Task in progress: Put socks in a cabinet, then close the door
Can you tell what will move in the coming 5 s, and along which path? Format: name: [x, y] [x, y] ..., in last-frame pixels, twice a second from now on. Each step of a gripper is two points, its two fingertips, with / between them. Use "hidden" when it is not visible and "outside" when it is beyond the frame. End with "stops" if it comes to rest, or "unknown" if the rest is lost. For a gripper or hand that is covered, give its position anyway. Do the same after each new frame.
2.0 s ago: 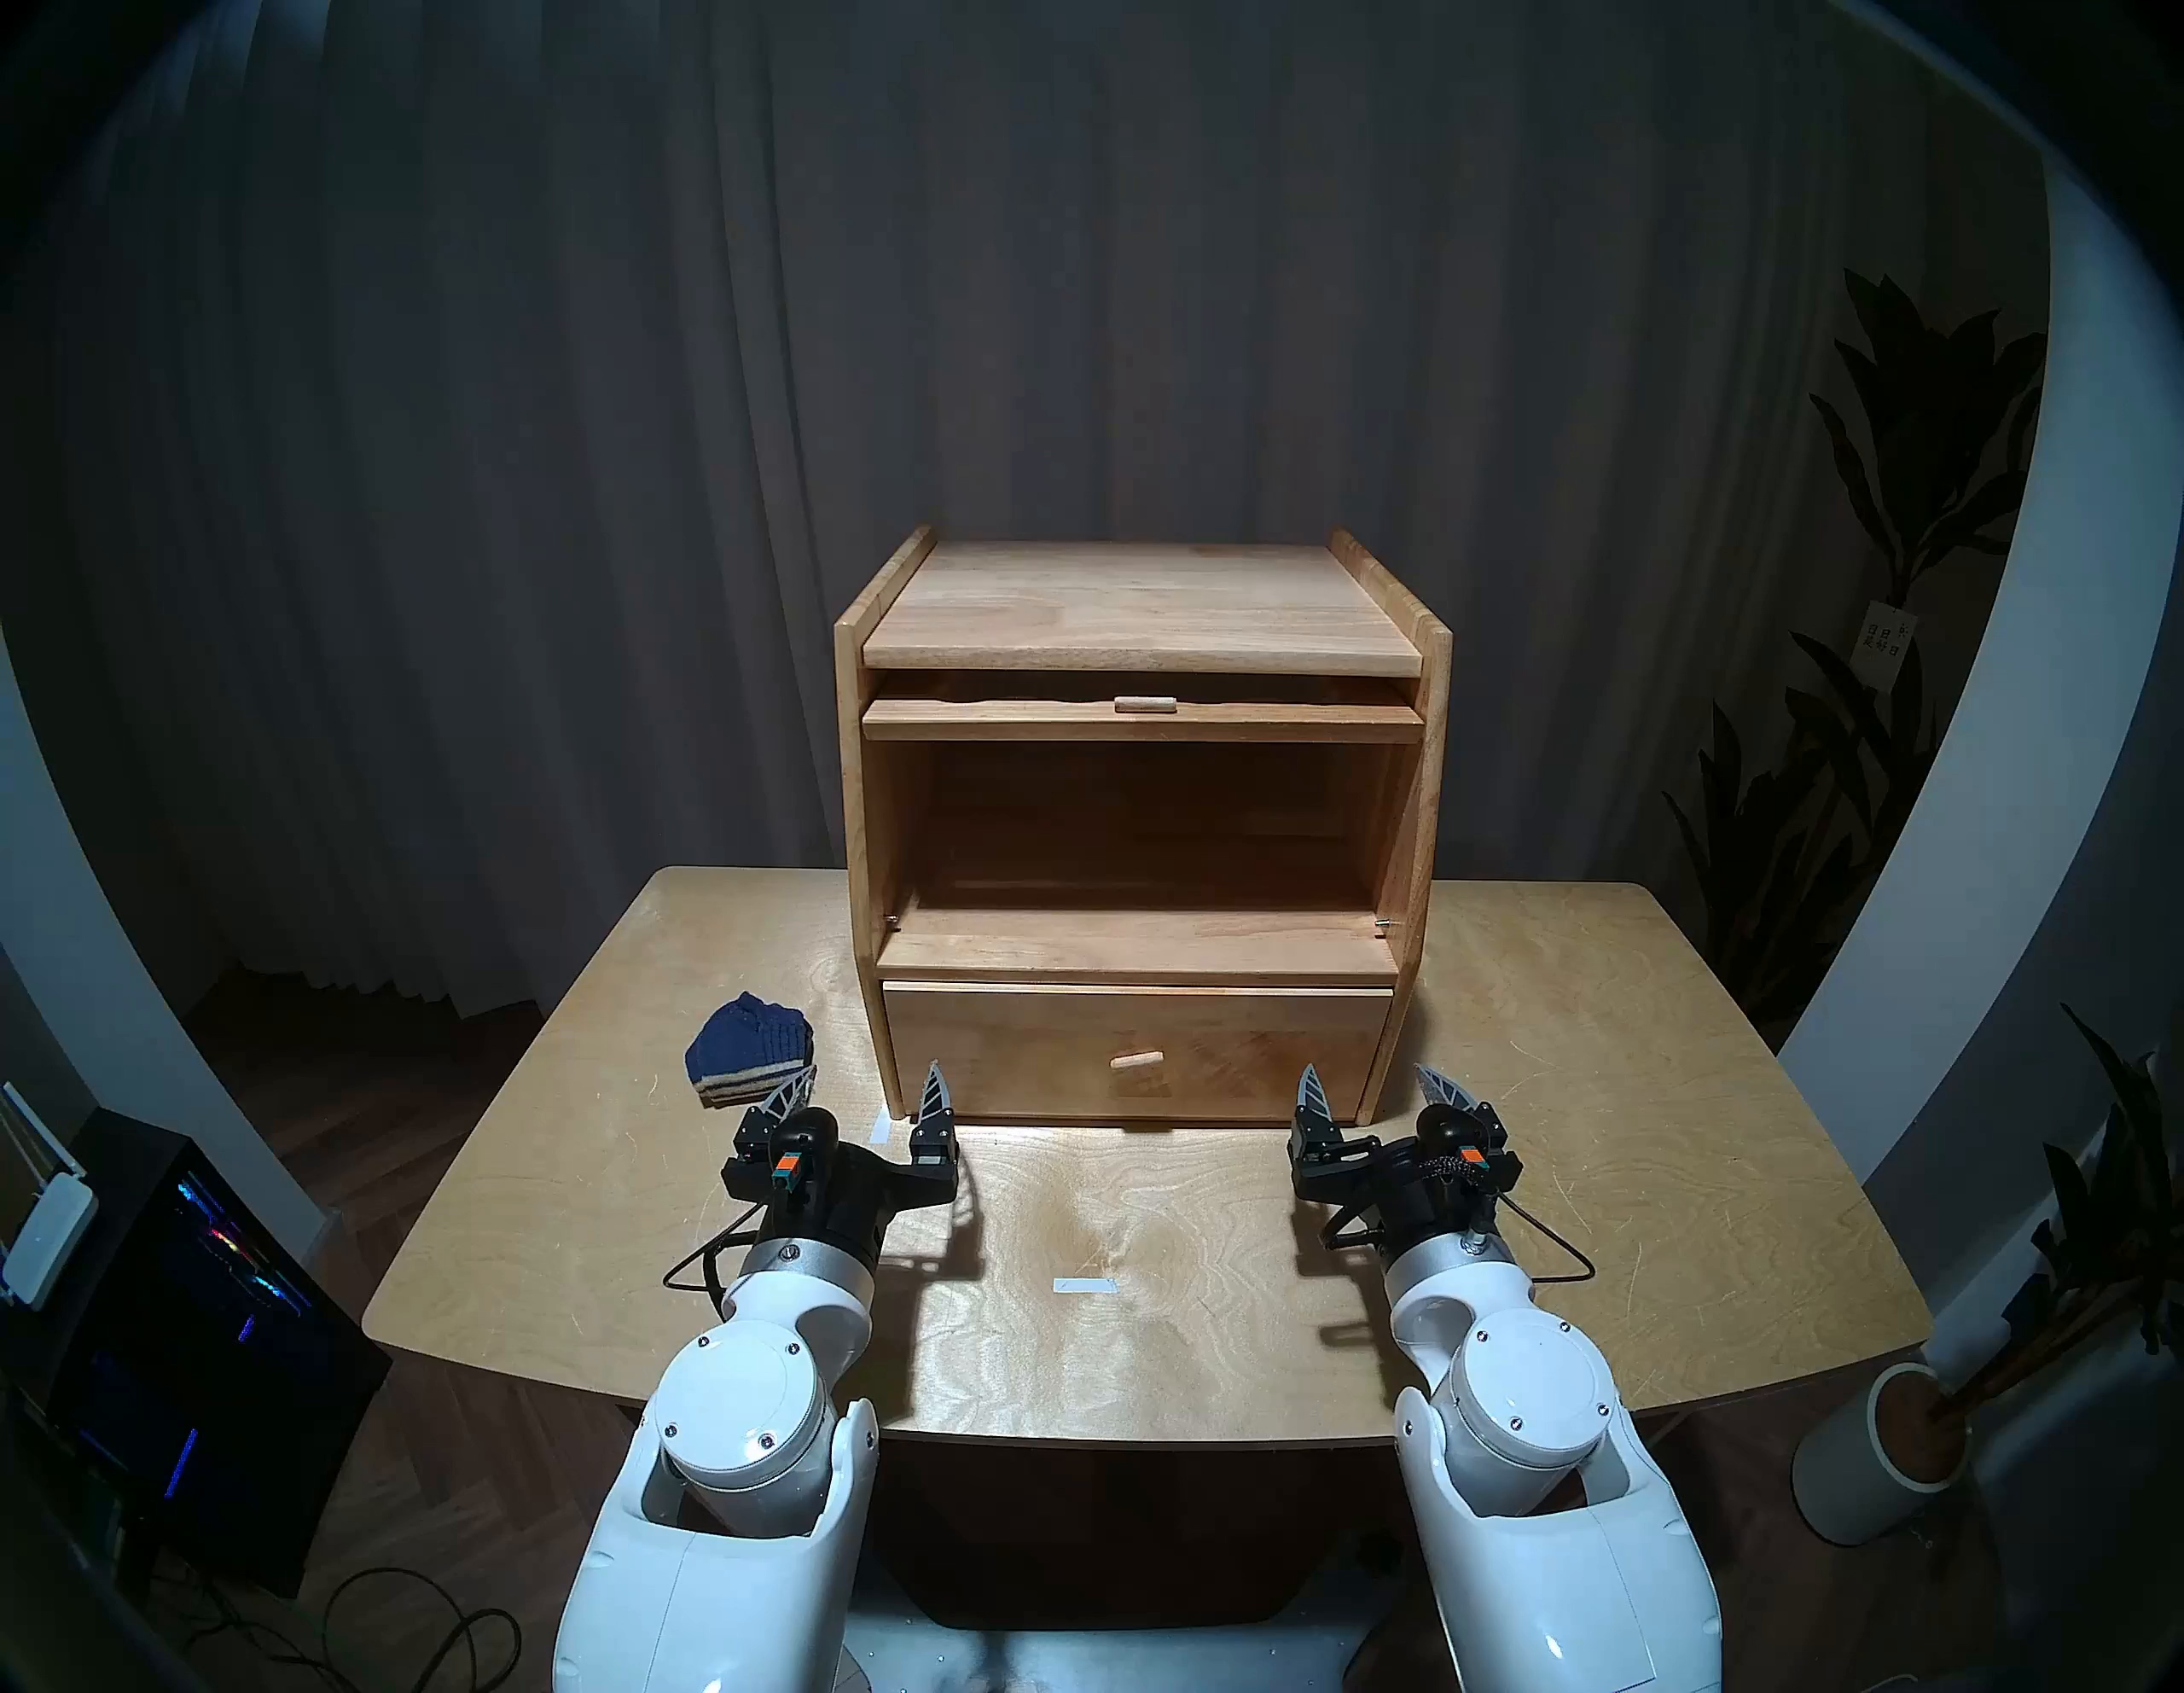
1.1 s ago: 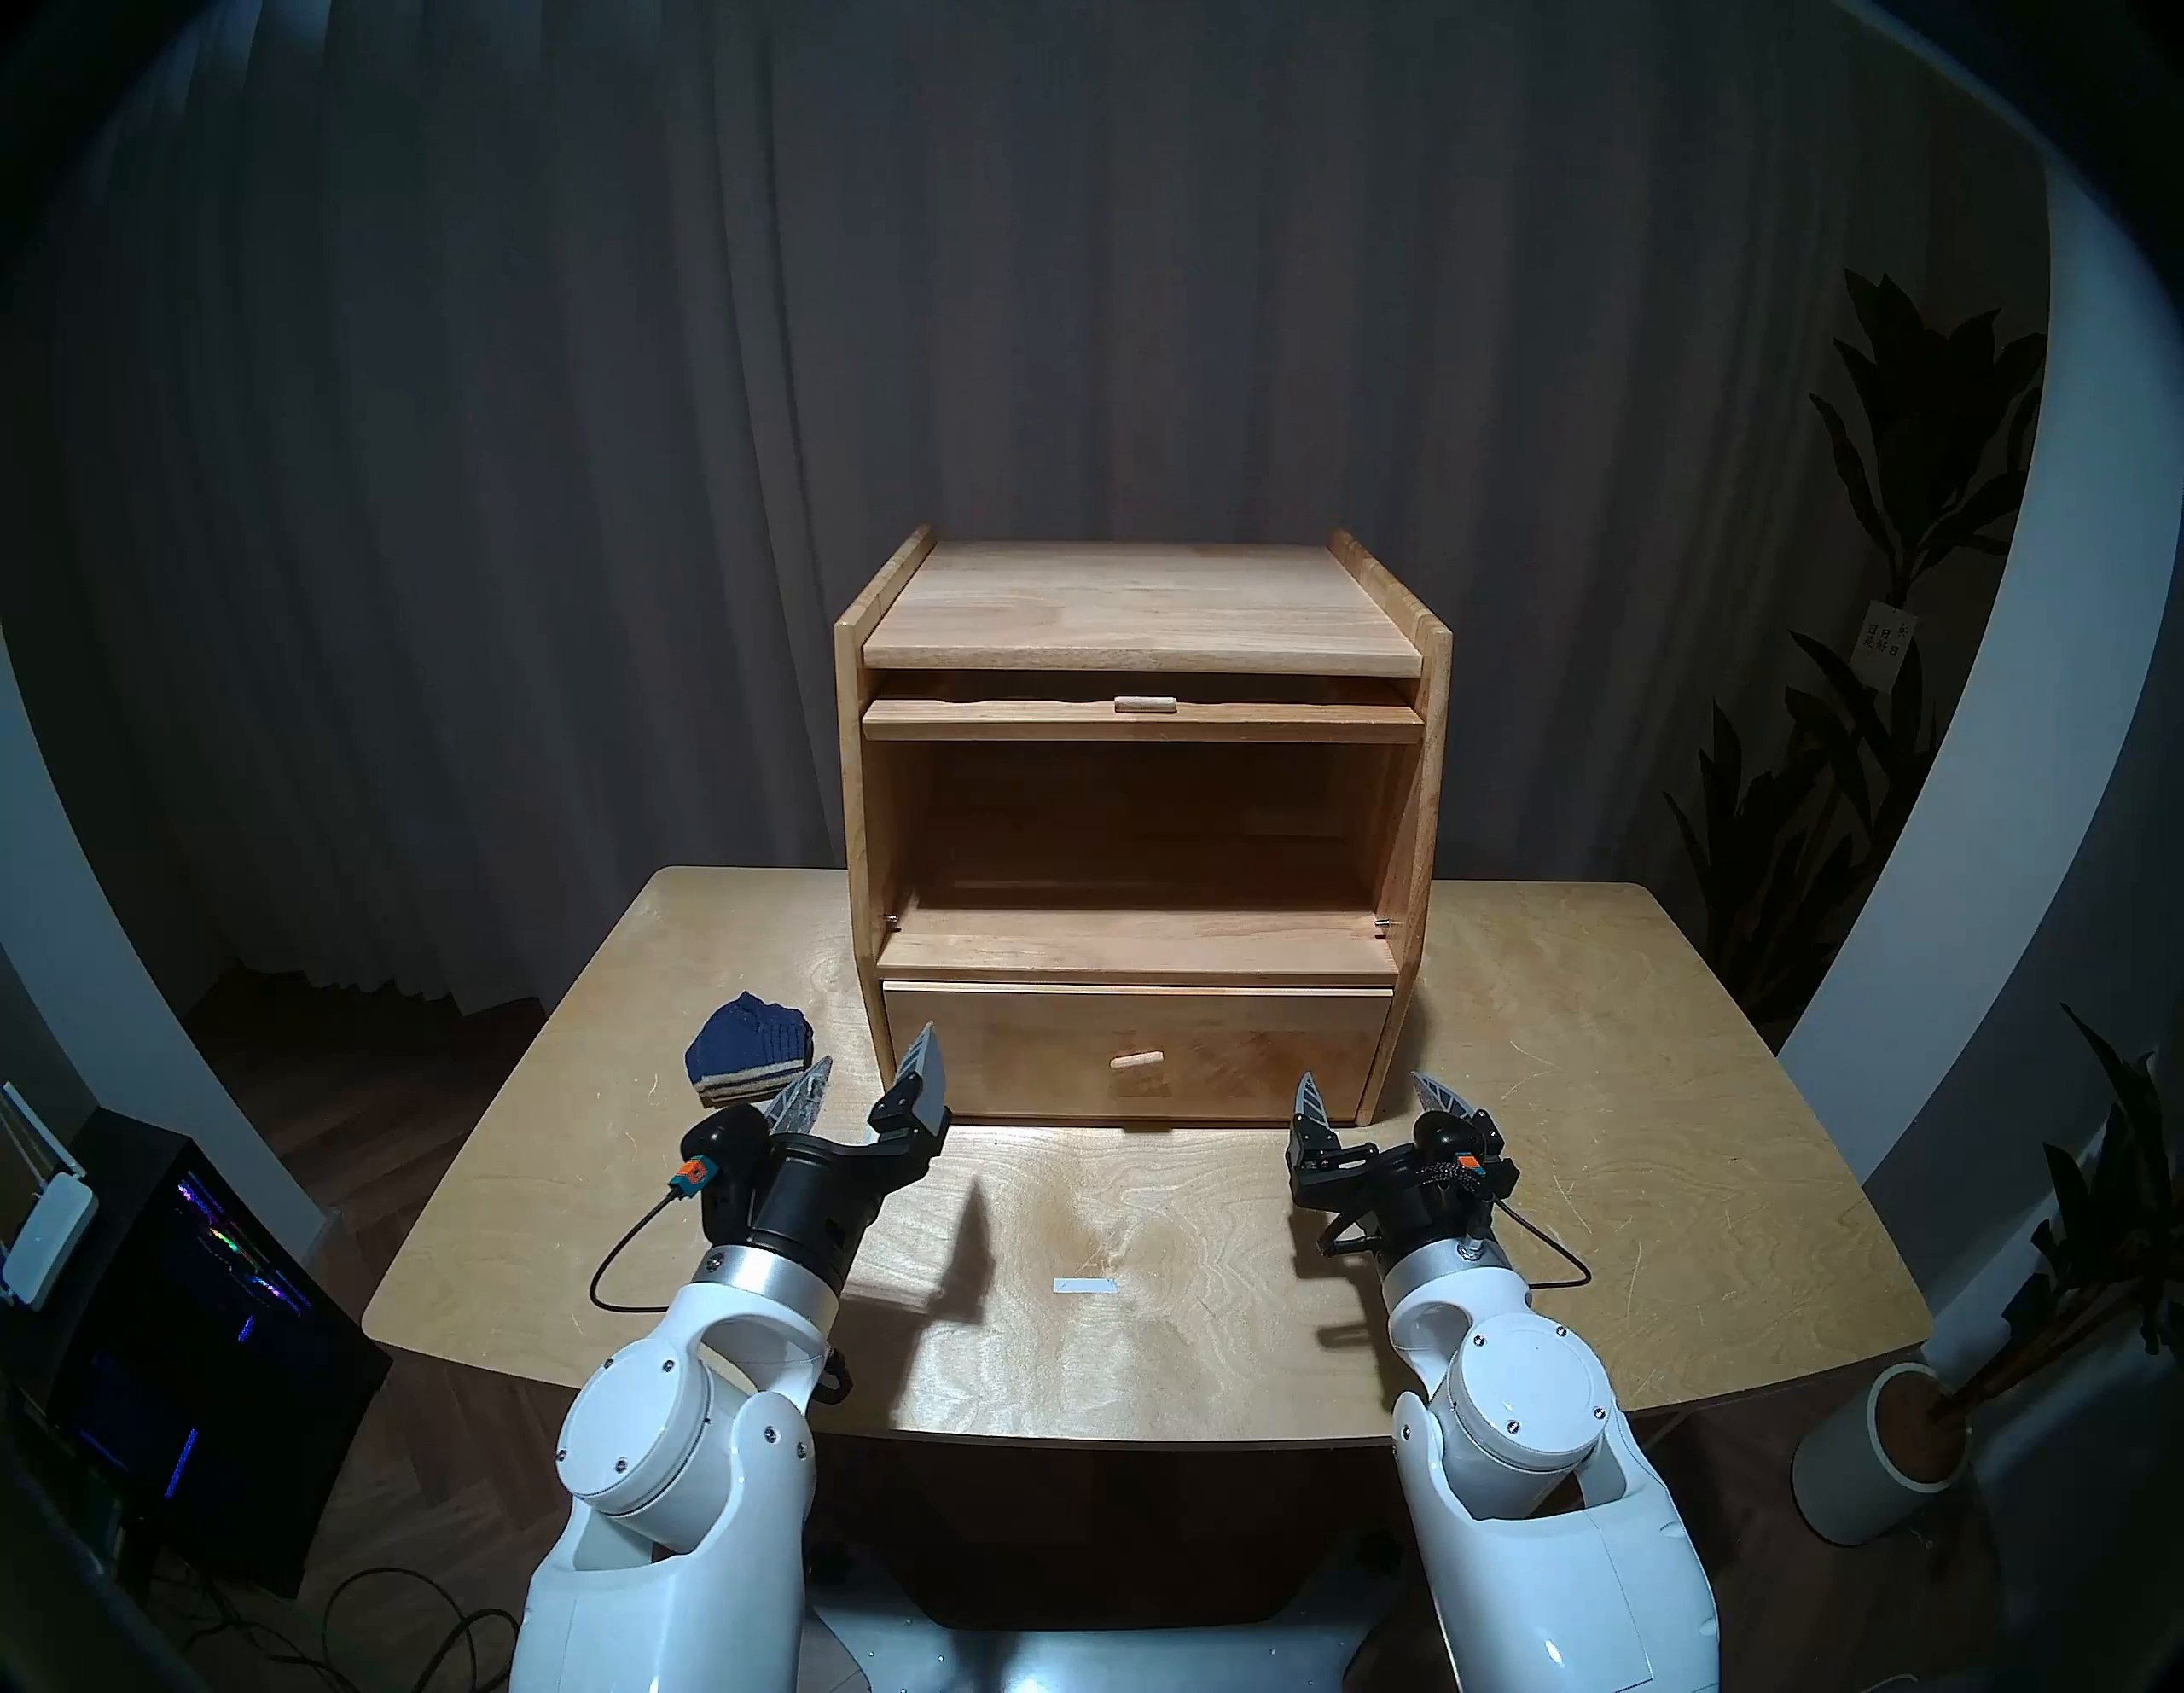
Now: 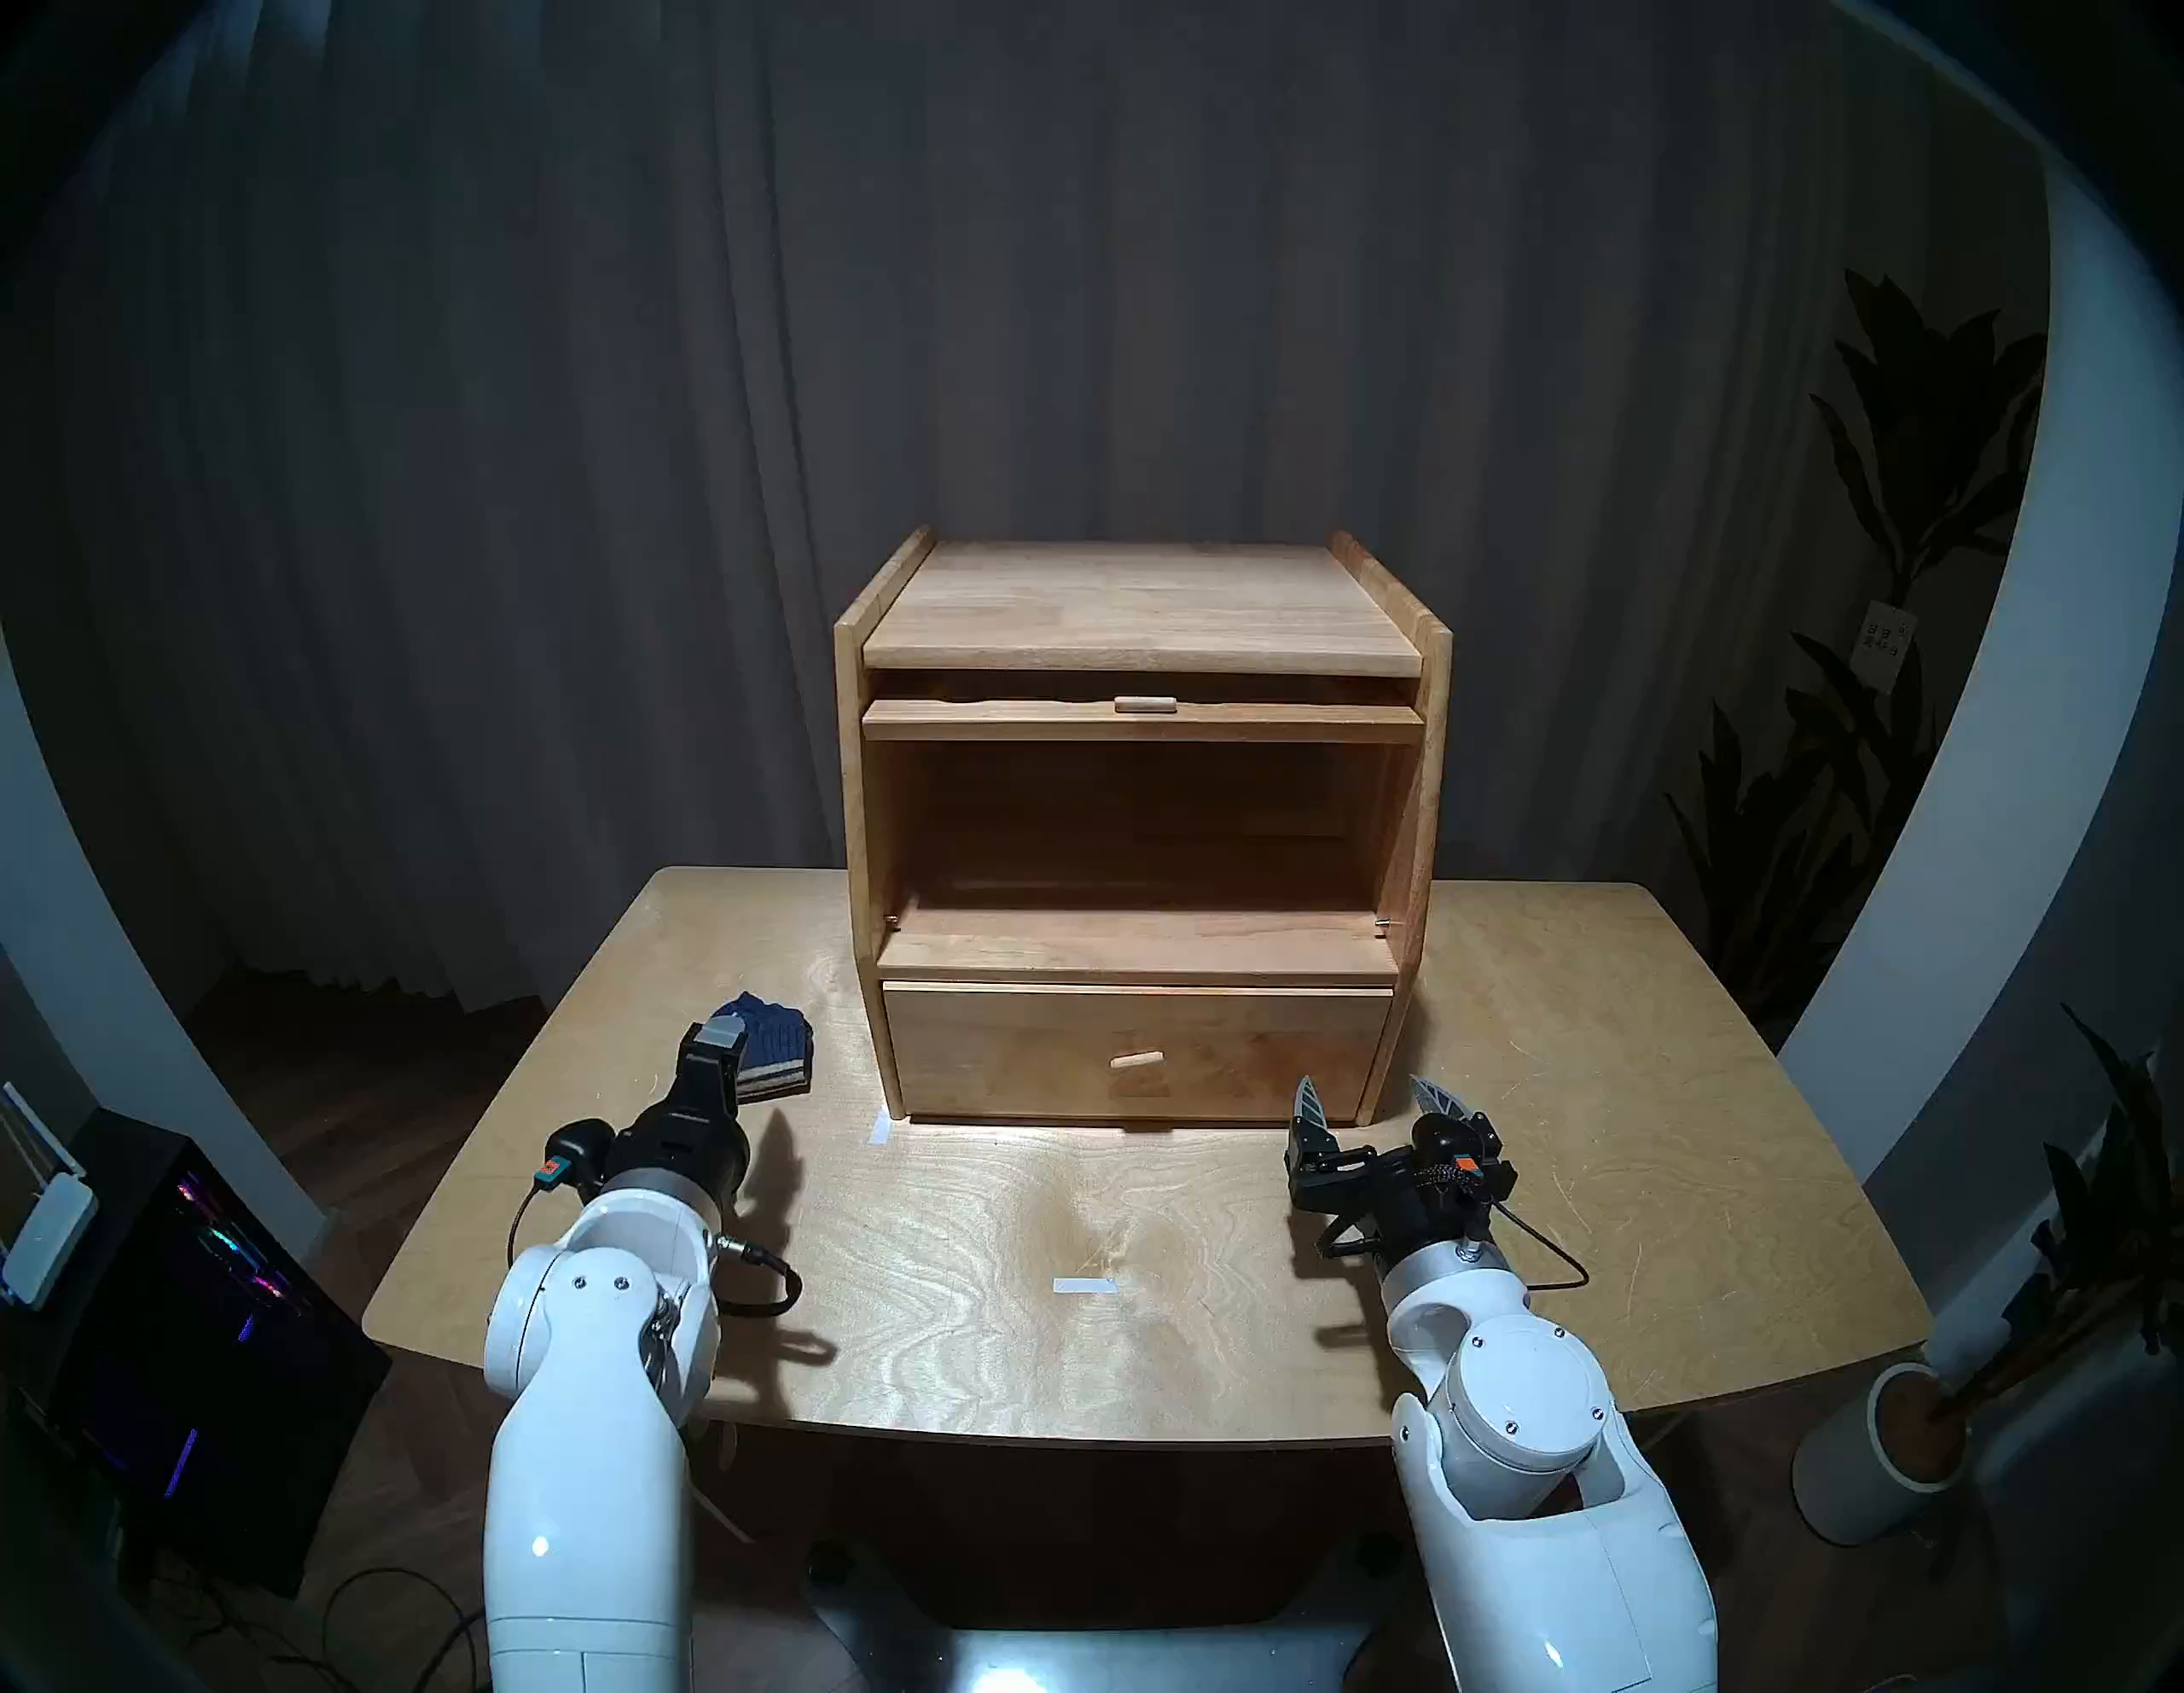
navy socks with striped cuffs: [751, 1048] [751, 1048] [756, 1043] [773, 1027] [794, 1018] [816, 1021] [727, 976] [809, 915] [892, 854] [984, 863] [1074, 860]
robot's left gripper: [722, 1111]/[738, 1027] [746, 1130]/[762, 1040] [724, 1110]/[732, 1022] [751, 1100]/[759, 1015] [753, 1049]/[754, 1046] [809, 1029]/[810, 1027] [716, 981]/[718, 979] [836, 919]/[839, 918] [895, 828]/[899, 828] [962, 886]/[966, 887] [1055, 856]/[1059, 857]

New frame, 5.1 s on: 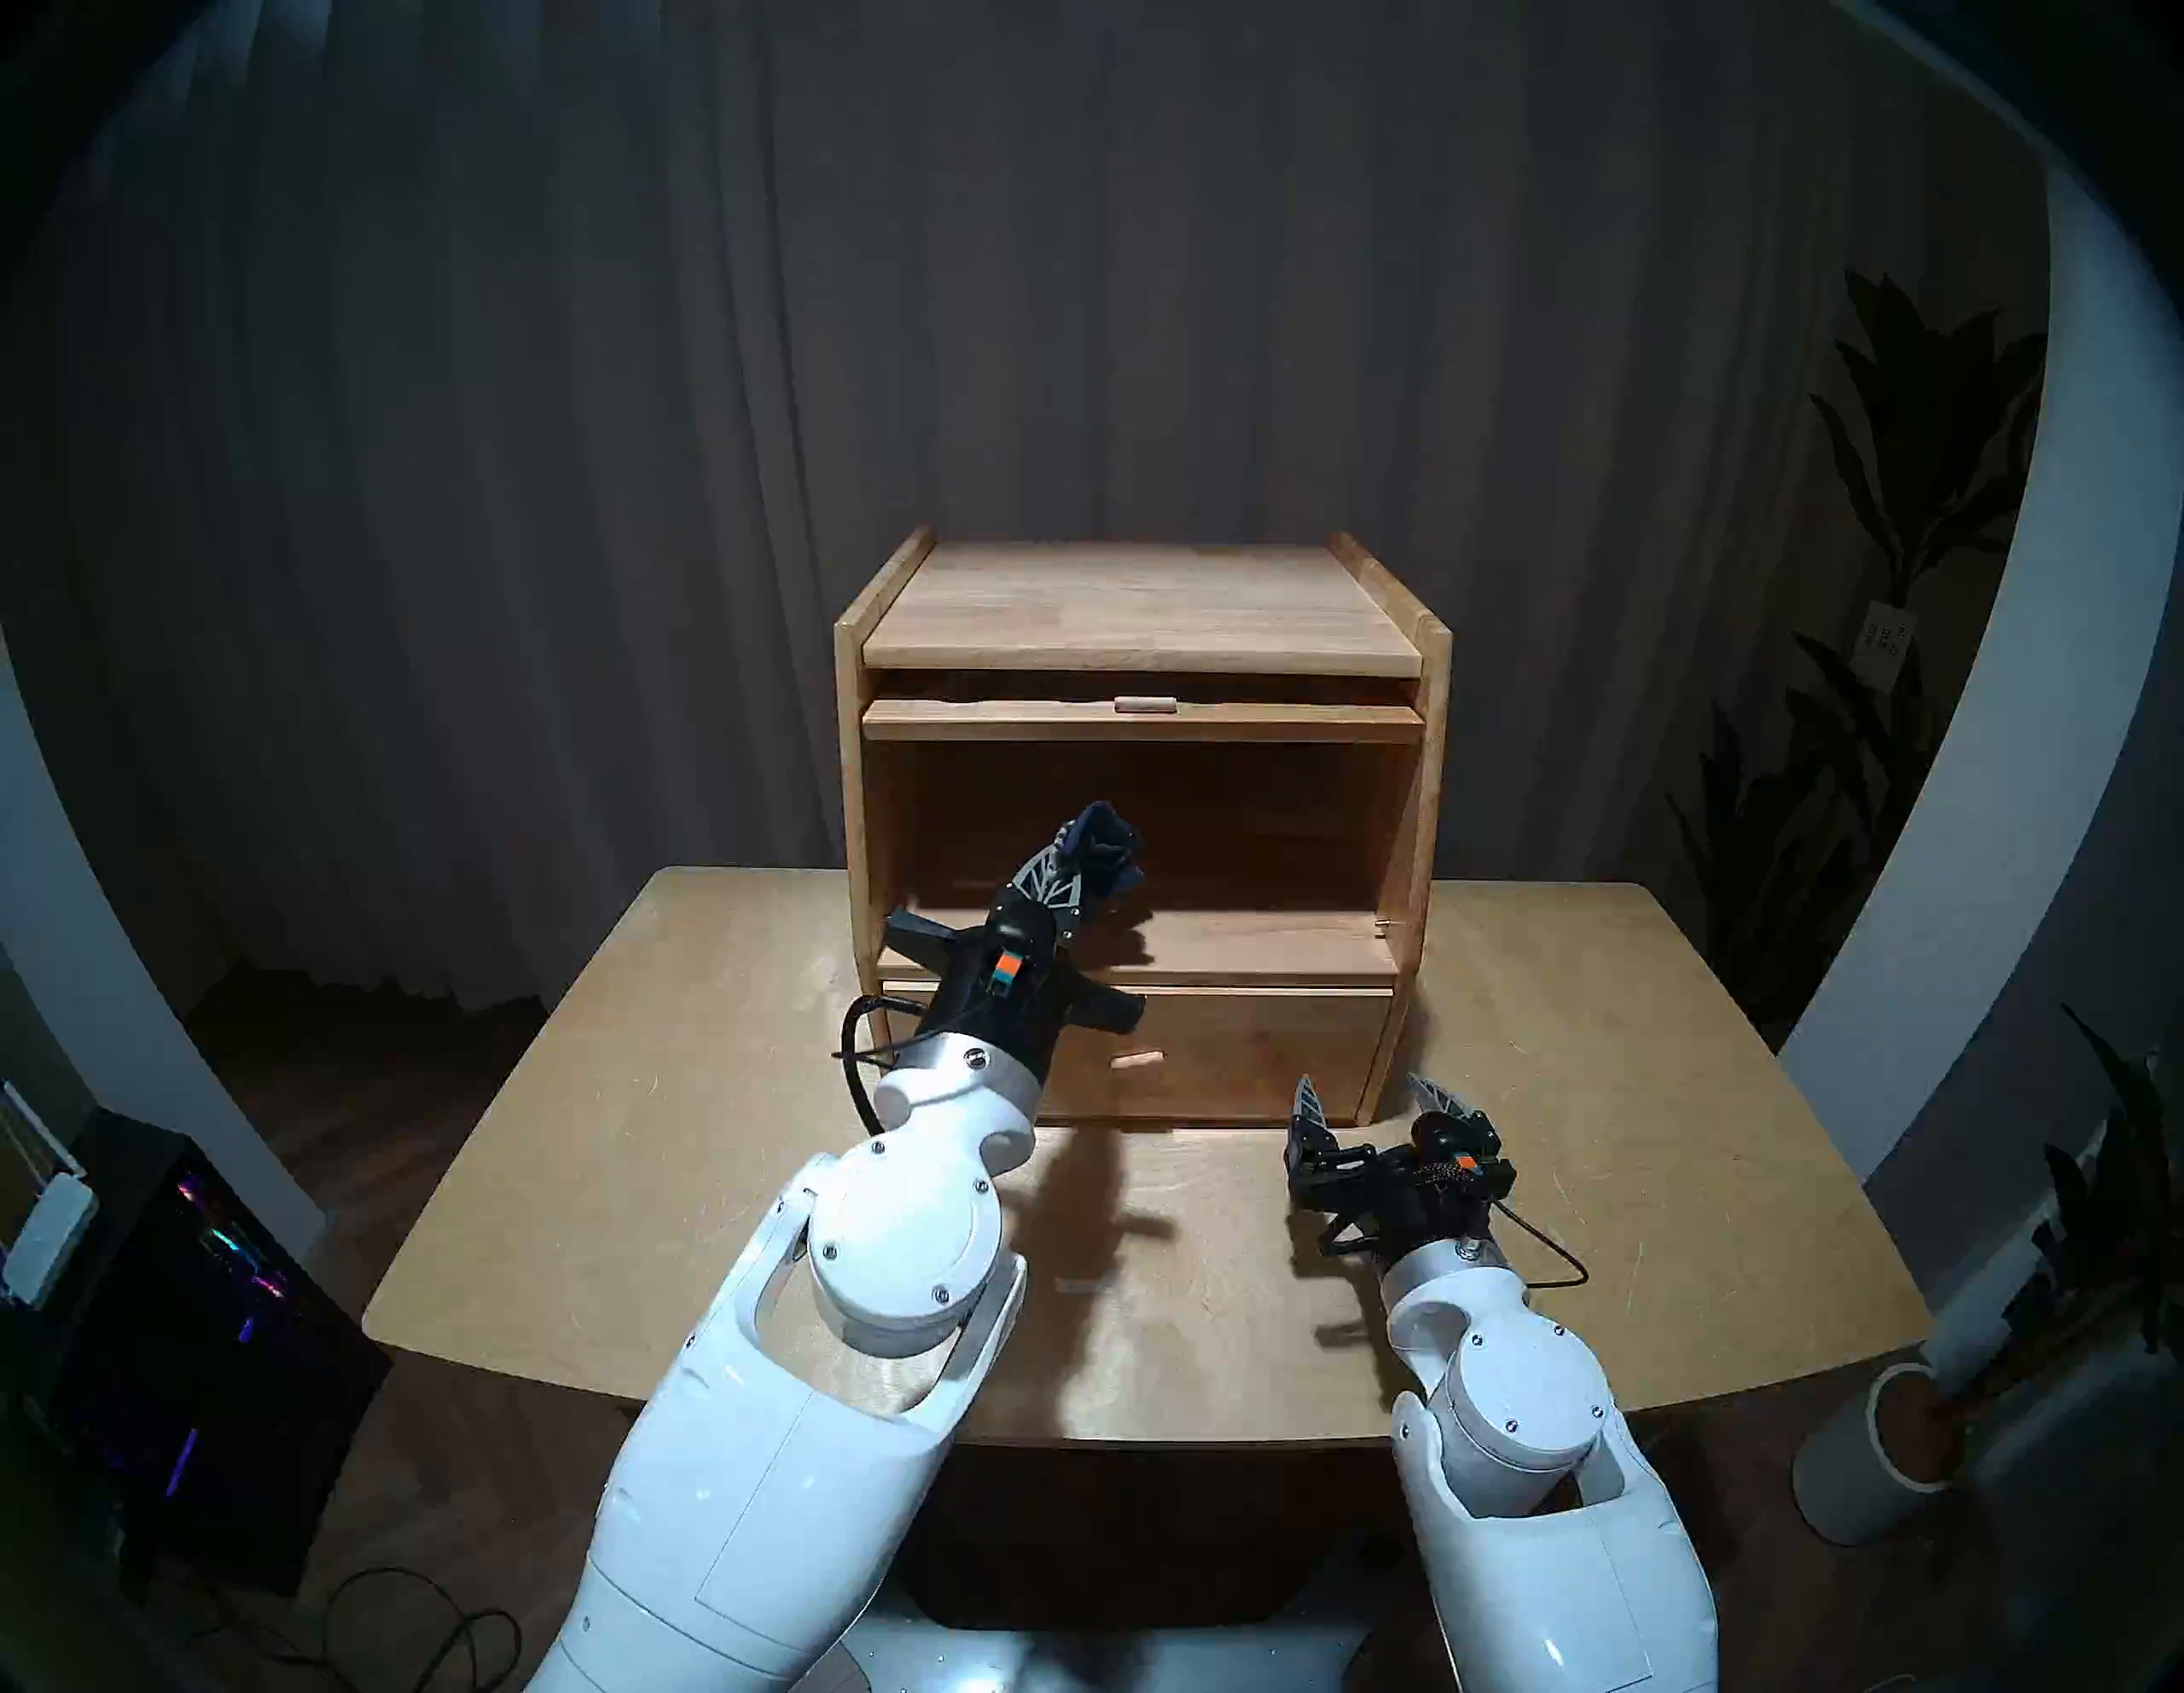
navy socks with striped cuffs: [1092, 857] [1089, 819] [1083, 810] [1074, 802] [1076, 803] stops
robot's left gripper: [1063, 850]/[1067, 851] [1060, 816]/[1064, 817] [1058, 799]/[1061, 800] [1063, 792]/[1066, 793] [1070, 787]/[1073, 787] [1098, 714]/[1199, 734] [1125, 799]/[1230, 823] [1109, 817]/[1225, 842] [975, 808]/[1103, 830] [773, 888]/[903, 911] [694, 979]/[823, 1000]

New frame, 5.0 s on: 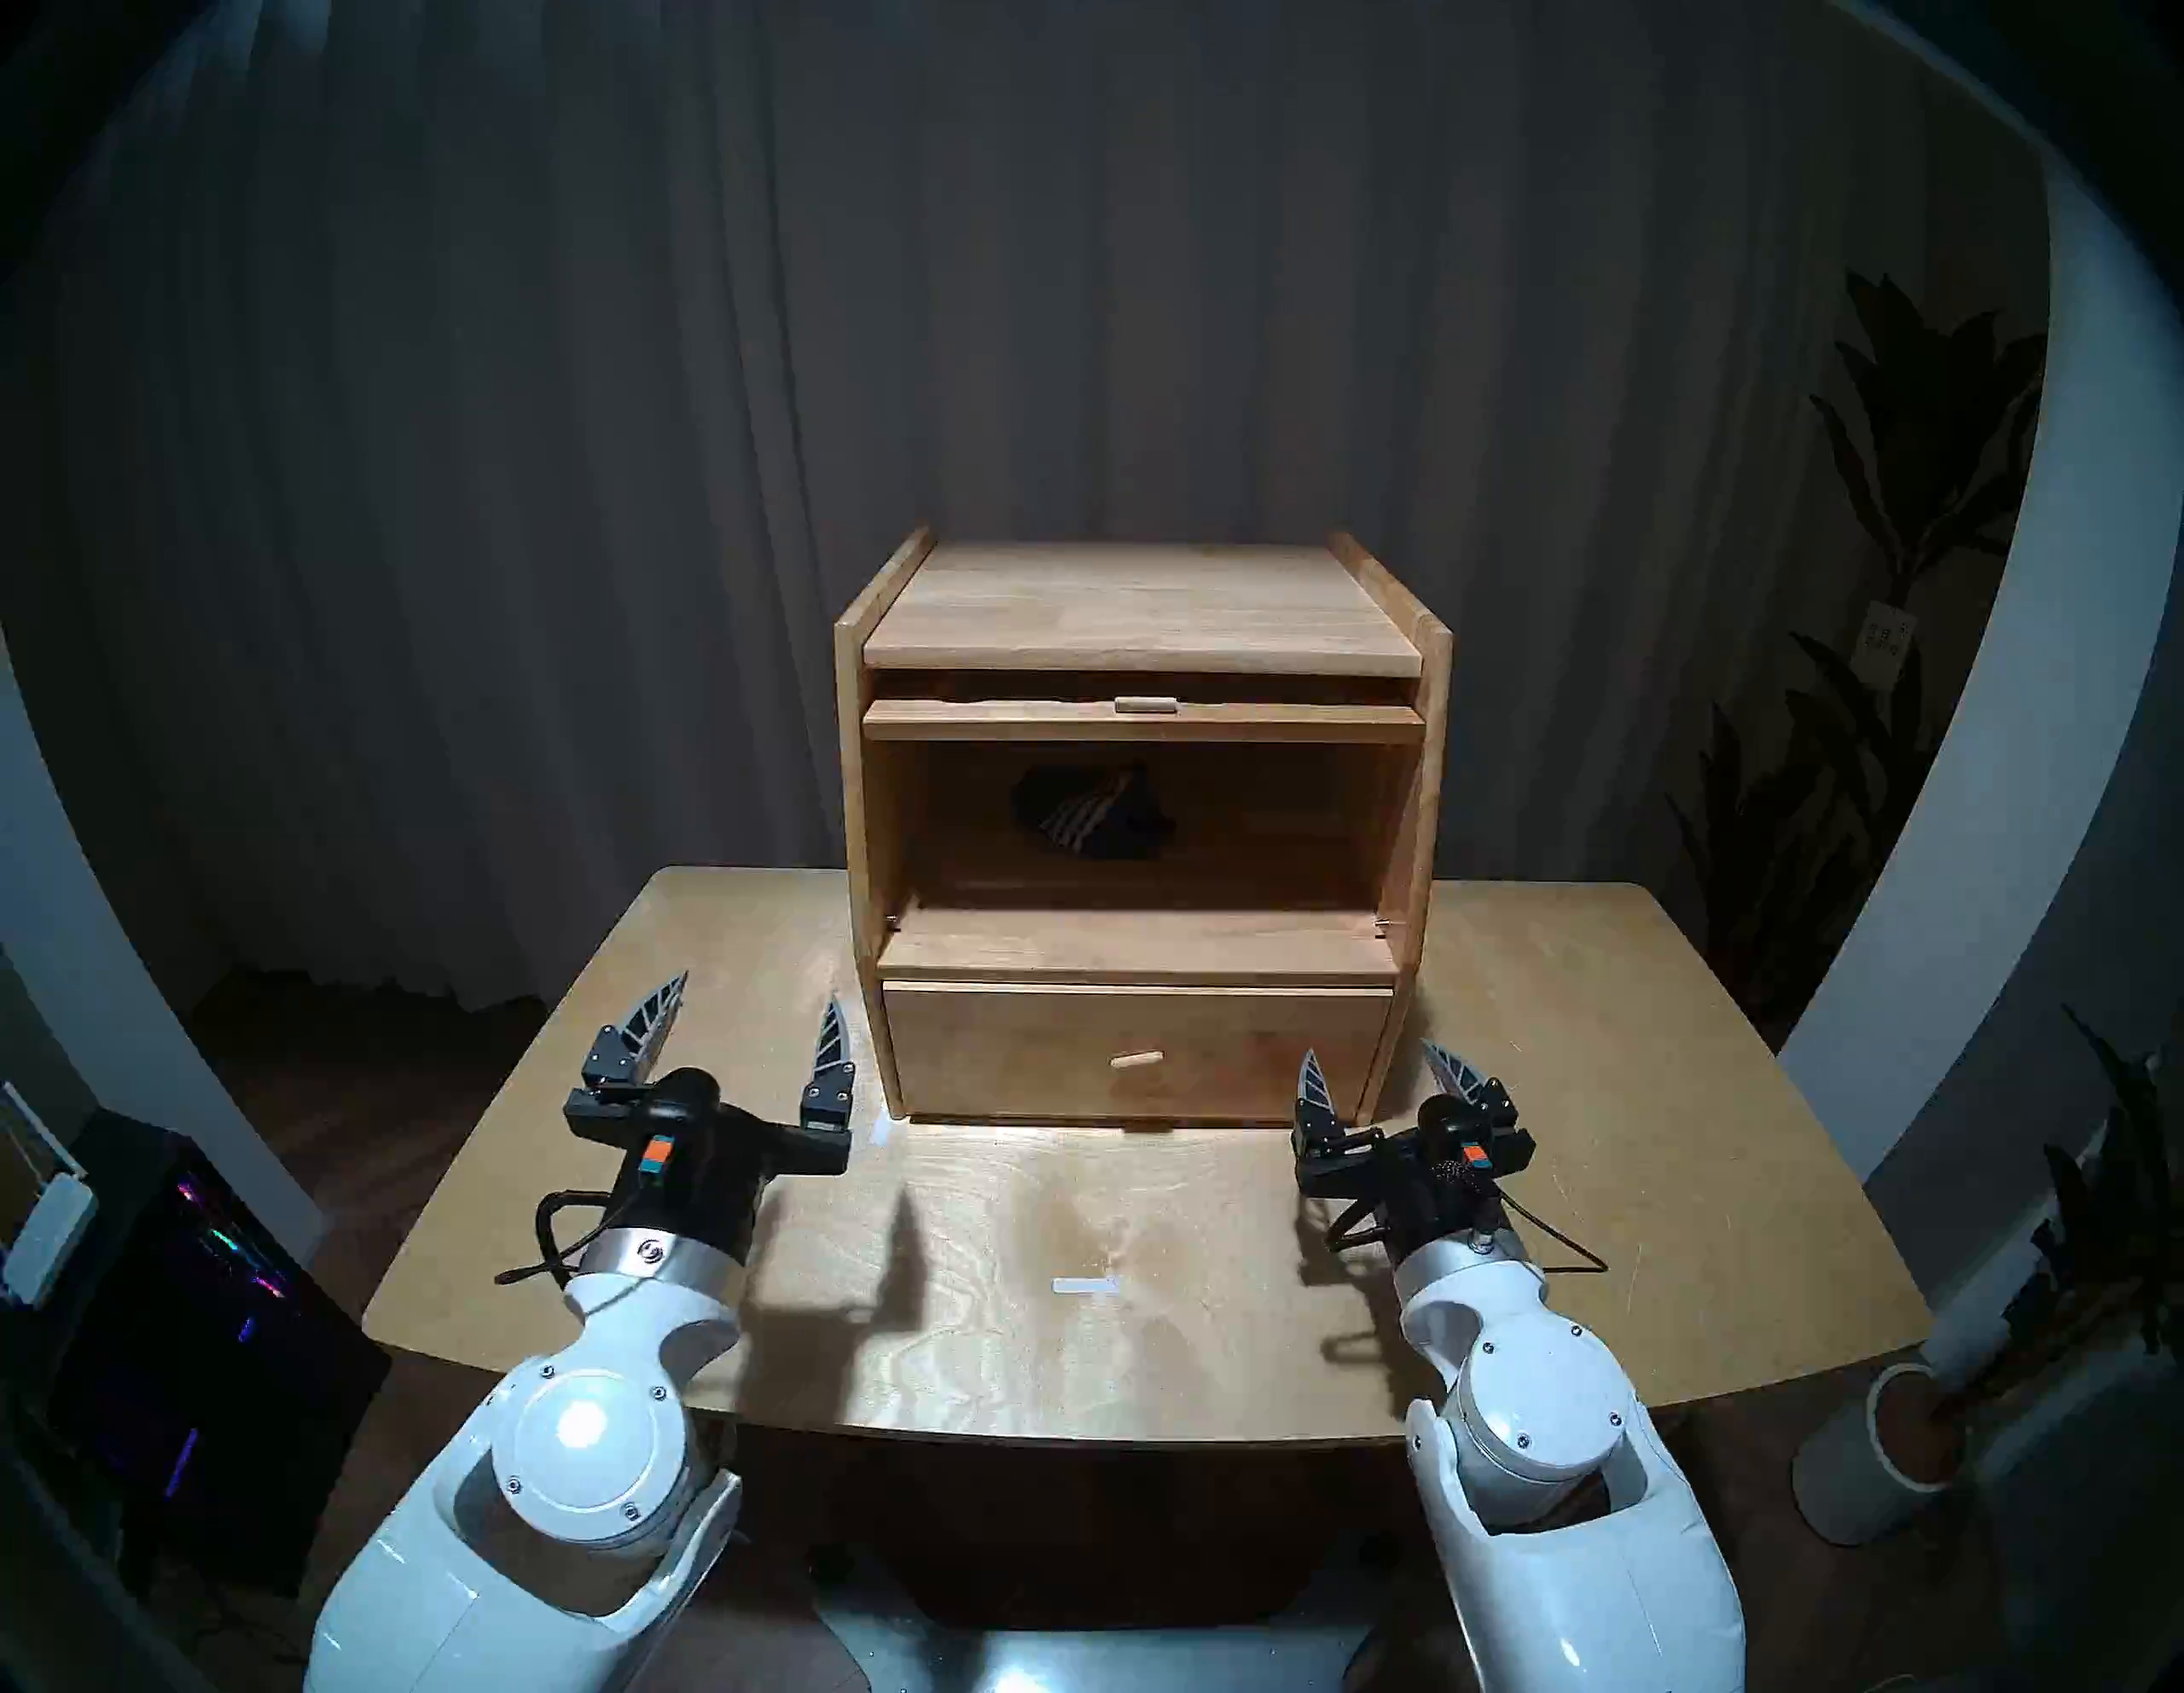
robot's right gripper: [1415, 1039]/[1311, 1050] [1439, 925]/[1321, 966] [1376, 908]/[1259, 954] [1427, 788]/[1304, 864] [1421, 698]/[1322, 788] [1366, 699]/[1309, 777] [1389, 726]/[1343, 806] [1380, 750]/[1356, 838] [1372, 747]/[1338, 828] [1366, 726]/[1339, 812] [1304, 673]/[1283, 770]

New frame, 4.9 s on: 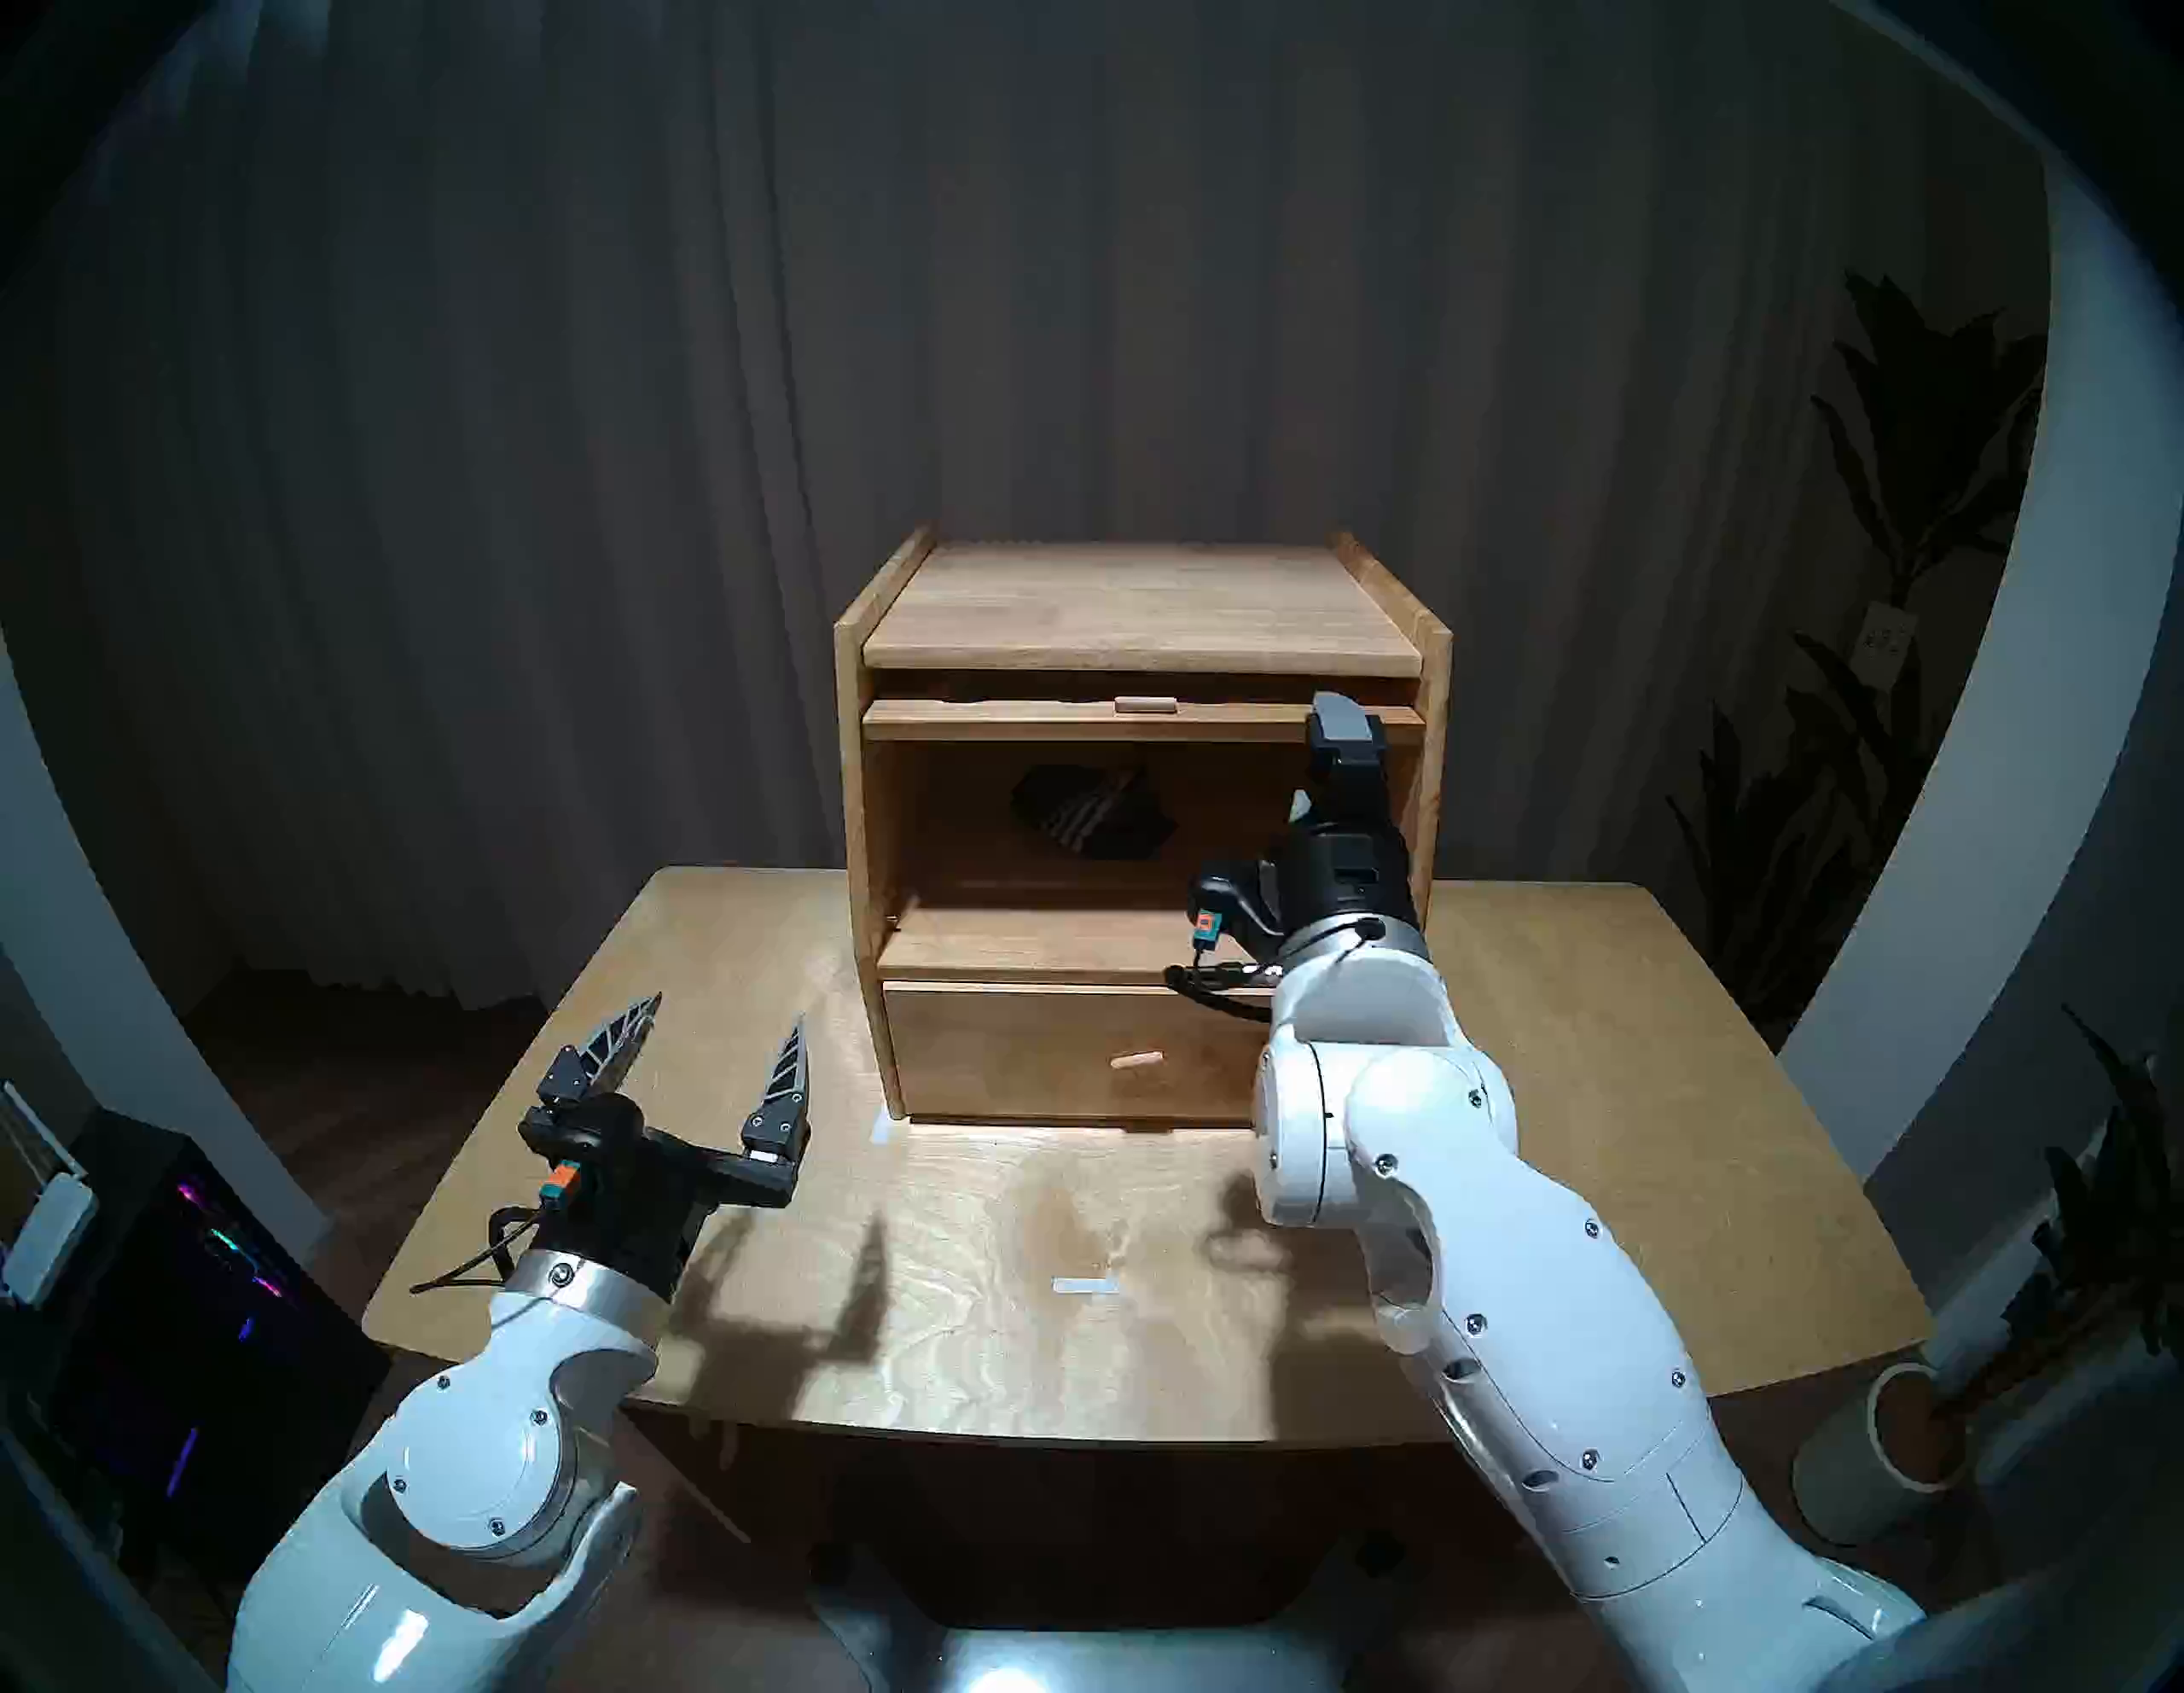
wooden cabinet door with wavy window: [1140, 690] [1140, 690] [1140, 690] [1140, 690] [1140, 693] [1140, 701] [1140, 708] [1143, 721] [1142, 757] [1141, 794] [1140, 816]
robot's right gripper: [1323, 693]/[1302, 787] [1295, 670]/[1280, 769] [1333, 681]/[1314, 774] [1285, 672]/[1270, 764] [1284, 683]/[1280, 704] [1281, 704]/[1279, 721] [1286, 716]/[1283, 733] [1291, 731]/[1287, 748] [1325, 801]/[1320, 814] [1351, 882]/[1345, 895] [1314, 1030]/[1312, 1034]

